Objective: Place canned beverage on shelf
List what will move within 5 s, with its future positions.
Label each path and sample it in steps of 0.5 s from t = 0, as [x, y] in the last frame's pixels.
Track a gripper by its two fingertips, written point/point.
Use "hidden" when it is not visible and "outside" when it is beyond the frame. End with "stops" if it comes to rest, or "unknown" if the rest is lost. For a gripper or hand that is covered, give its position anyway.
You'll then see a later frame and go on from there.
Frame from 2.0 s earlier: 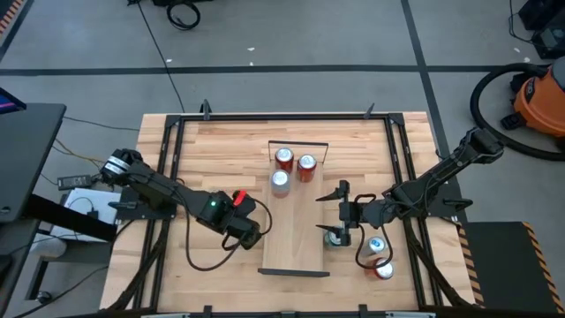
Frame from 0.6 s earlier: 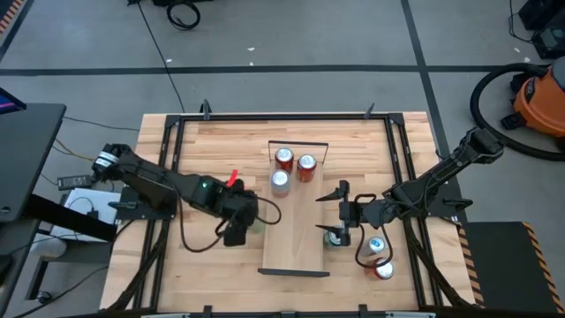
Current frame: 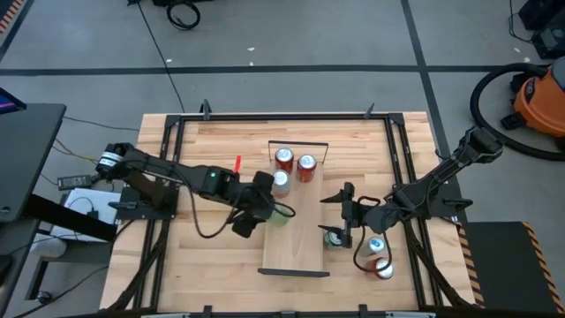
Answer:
light green can: [277, 214] [278, 212] [275, 208] [275, 208] [275, 207] [275, 205] [275, 202] [279, 200] stops
robot's left gripper: [274, 200]/[266, 219] [275, 199]/[267, 217] [276, 193]/[268, 216] [277, 188]/[274, 213] [258, 197]/[266, 221] [262, 197]/[270, 219] [267, 195]/[268, 213] [267, 187]/[268, 200] [269, 207]/[271, 220] [274, 215]/[277, 229] [273, 214]/[276, 228]

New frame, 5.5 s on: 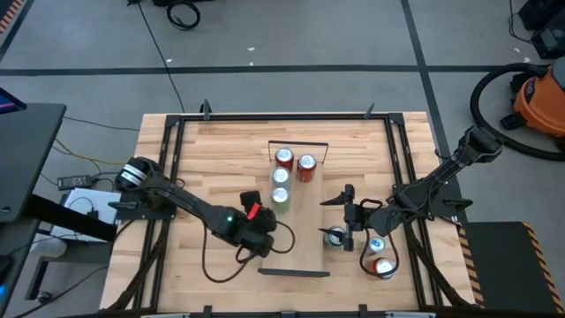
robot's left gripper: [266, 209]/[268, 222] [271, 202]/[276, 214] [272, 194]/[278, 205] [276, 207]/[279, 221] [254, 192]/[256, 205] [262, 196]/[264, 210] [263, 198]/[266, 211] [263, 199]/[266, 212] [264, 202]/[265, 216] [260, 217]/[259, 232] [255, 203]/[256, 218]
robot's right gripper: [319, 228]/[320, 204] [318, 228]/[320, 203] [318, 228]/[320, 203] [318, 222]/[322, 199] [302, 204]/[311, 184] [293, 212]/[298, 191] [288, 213]/[293, 193] [287, 214]/[291, 194] [305, 225]/[307, 203] [328, 243]/[329, 218] [333, 247]/[335, 222]

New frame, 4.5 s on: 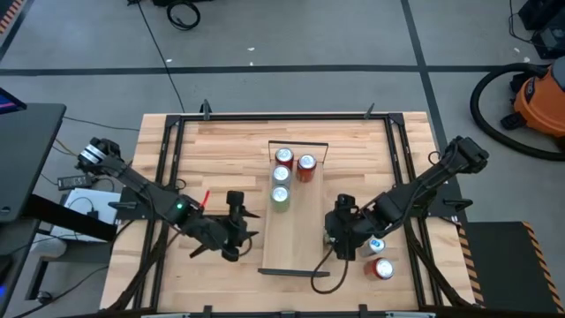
dark green can: [333, 238] [333, 238] hidden hidden hidden [303, 186] stops
robot's left gripper: [260, 217]/[259, 232] [255, 203]/[256, 218] [255, 203]/[257, 217] [256, 200]/[258, 214] [256, 197]/[259, 211] [256, 197]/[258, 212] [256, 197]/[258, 212] [256, 197]/[258, 212] [259, 208]/[259, 222] stops
robot's right gripper: [328, 243]/[329, 218] [333, 247]/[335, 222] [334, 245]/[335, 225] [336, 220]/[339, 200] [310, 195]/[319, 177] [303, 194]/[312, 178] [301, 195]/[310, 179] [301, 198]/[310, 179] [303, 201]/[311, 181] [311, 202]/[317, 181] [328, 215]/[332, 191]

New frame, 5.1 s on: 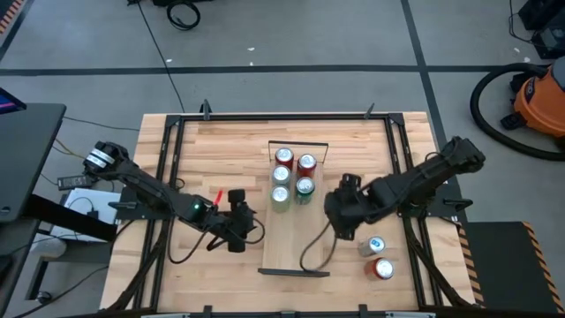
silver can with blue tab: [372, 246] [372, 246] hidden hidden hidden hidden [321, 222] [313, 223] hidden hidden [308, 210]
robot's right gripper: [332, 219]/[335, 195] [345, 242]/[349, 217] [364, 252]/[370, 229] [370, 252]/[379, 230] [371, 248]/[377, 230] [356, 232]/[363, 218] [333, 223]/[339, 209] [314, 225]/[318, 209] [311, 223]/[314, 207] [306, 218]/[312, 199] [311, 214]/[318, 193]

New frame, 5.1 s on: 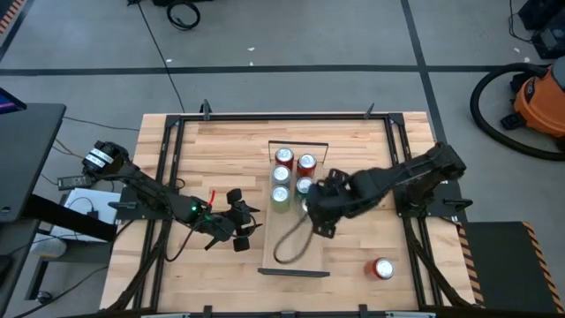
robot's right gripper: [315, 216]/[321, 195] [348, 264]/[352, 241] [373, 276]/[377, 249] [377, 277]/[382, 250] [380, 280]/[384, 253] [380, 280]/[382, 259] [366, 268]/[368, 248] [349, 252]/[351, 231] [330, 252]/[330, 231] [319, 256]/[320, 235] [313, 256]/[319, 234]

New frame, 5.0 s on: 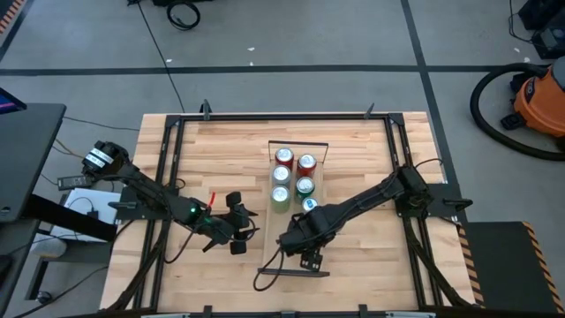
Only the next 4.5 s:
red can: hidden hidden hidden hidden hidden [310, 239] [309, 240] [306, 242] [300, 245] [297, 246]
robot's right gripper: [313, 256]/[319, 234] [308, 256]/[314, 234] [309, 251]/[316, 229] [304, 246]/[312, 224] [309, 246]/[311, 221] [328, 251]/[327, 227] [322, 251]/[323, 228] [320, 263]/[322, 240] [311, 277]/[310, 252] [316, 264]/[315, 238]

